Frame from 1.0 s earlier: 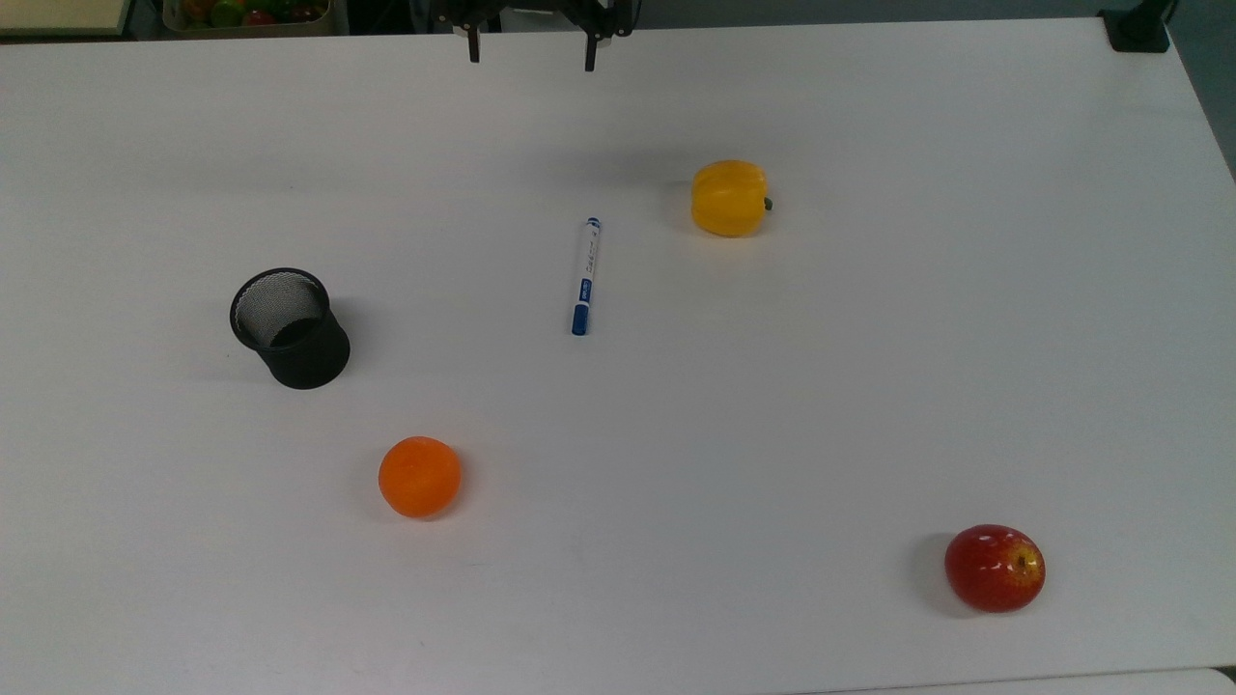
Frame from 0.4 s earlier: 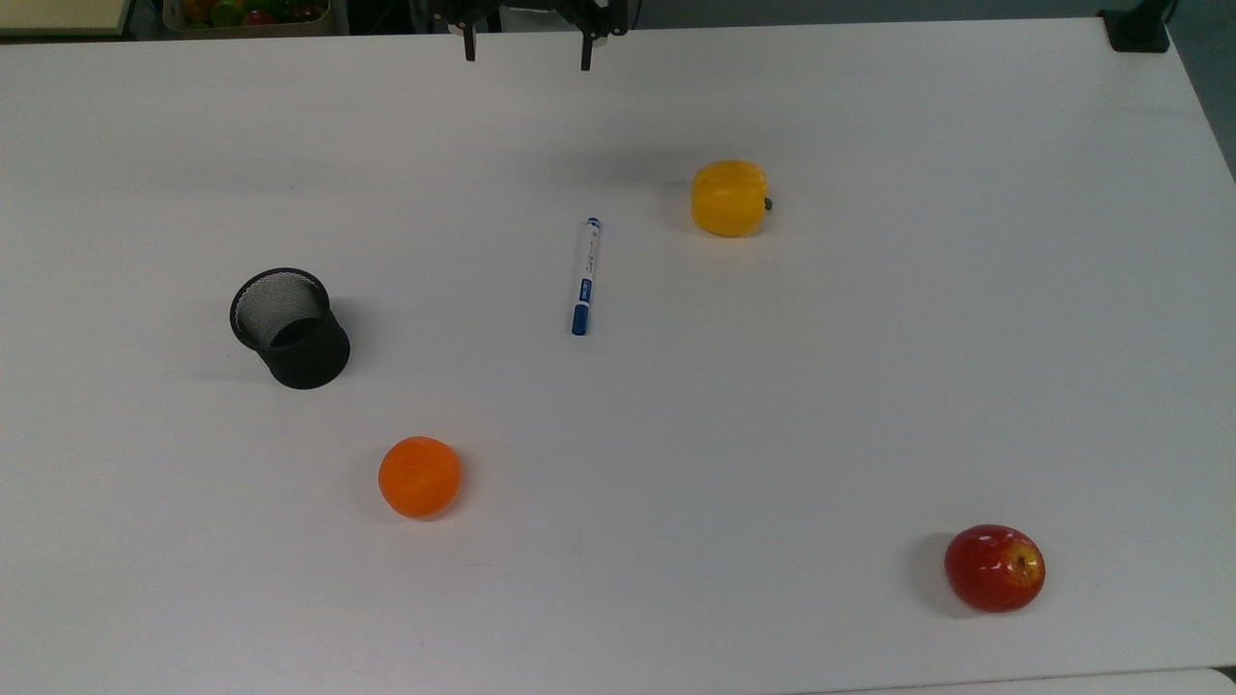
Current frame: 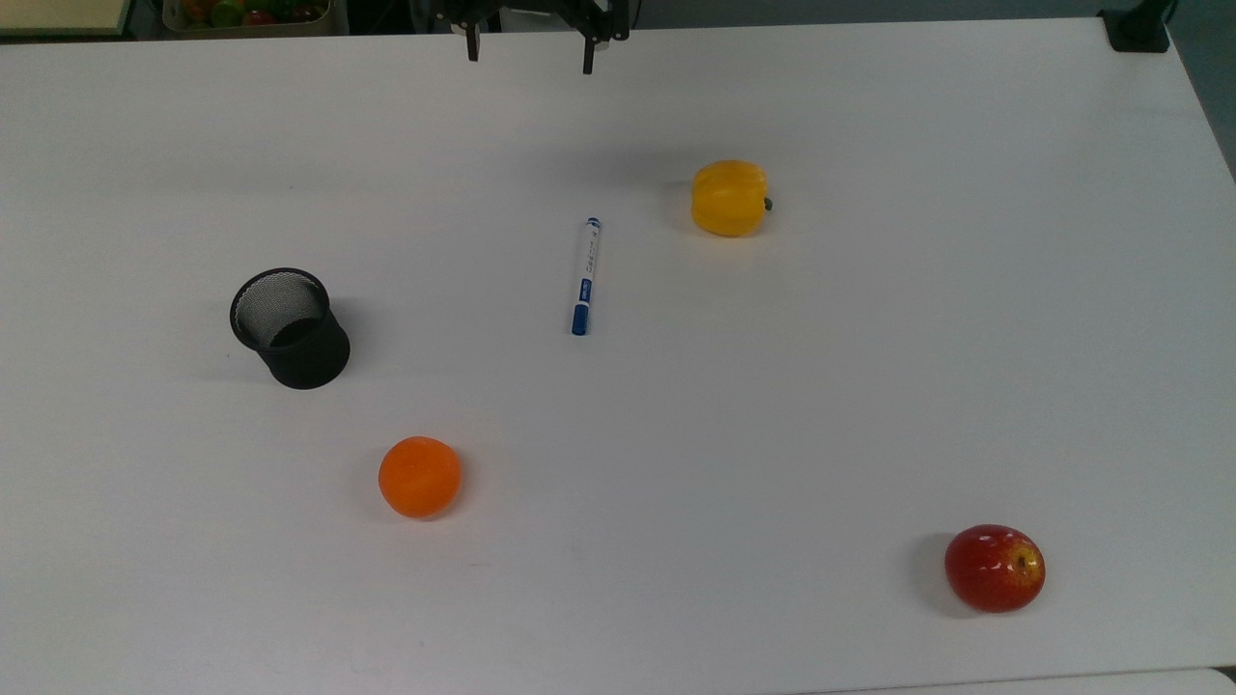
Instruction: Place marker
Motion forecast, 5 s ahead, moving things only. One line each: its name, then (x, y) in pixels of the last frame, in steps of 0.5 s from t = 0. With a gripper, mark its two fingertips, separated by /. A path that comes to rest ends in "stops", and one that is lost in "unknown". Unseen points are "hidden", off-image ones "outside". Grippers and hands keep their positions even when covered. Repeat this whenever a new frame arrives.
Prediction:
blue and white marker: (587, 276) (587, 276) (587, 276) (587, 276) (587, 276) (587, 276) (587, 276) (589, 276) (588, 271) (585, 251) (585, 172)
gripper: (479, 55)/(582, 66) (481, 118)/(581, 129) (502, 208)/(593, 220) (517, 259)/(601, 270) (541, 291)/(616, 299) (559, 298)/(606, 305) (572, 305)/(600, 309) (579, 306)/(595, 308) (579, 306)/(594, 308) (575, 281)/(591, 283) (578, 187)/(596, 190)

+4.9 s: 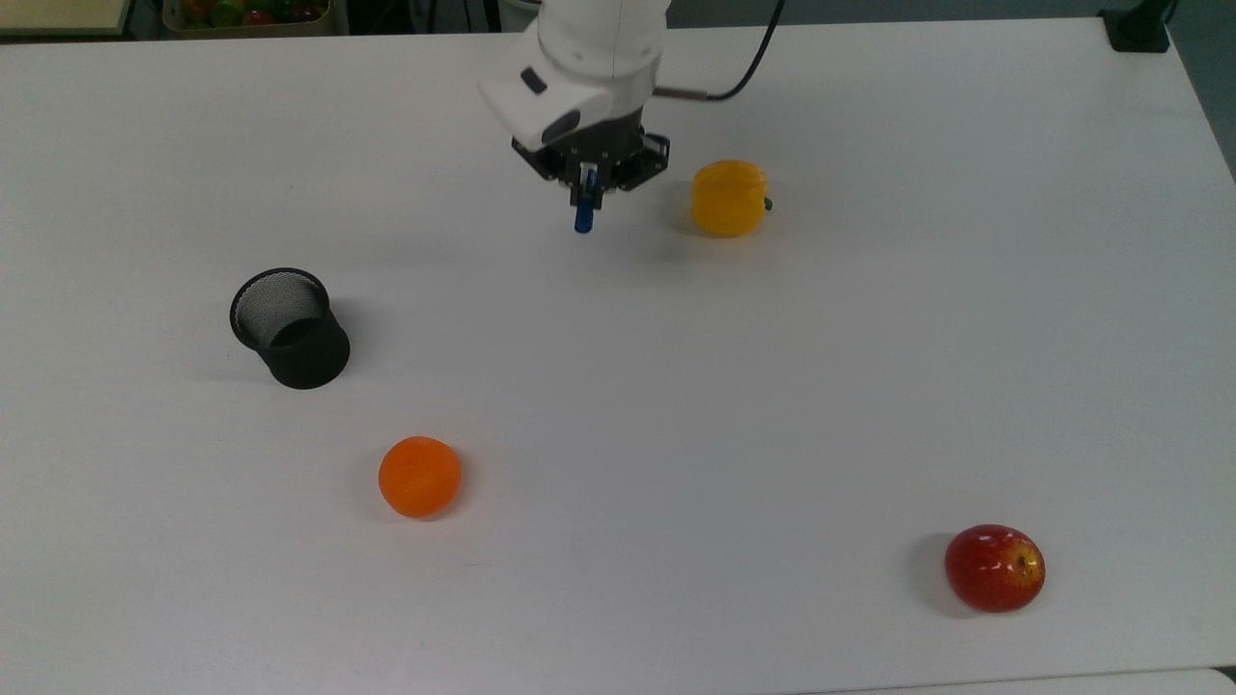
blue and white marker: (591, 176) (549, 152) (383, 157) (267, 193) (225, 257) (236, 306) (248, 323) (269, 330) stops
gripper: (578, 201)/(595, 203) (538, 174)/(556, 176) (327, 162)/(346, 165) (241, 221)/(260, 225) (193, 269)/(212, 276) (209, 336)/(227, 342) (218, 343)/(236, 350) (210, 337)/(259, 356) (217, 327)/(310, 359) (382, 265)/(482, 286) (461, 128)/(562, 136)

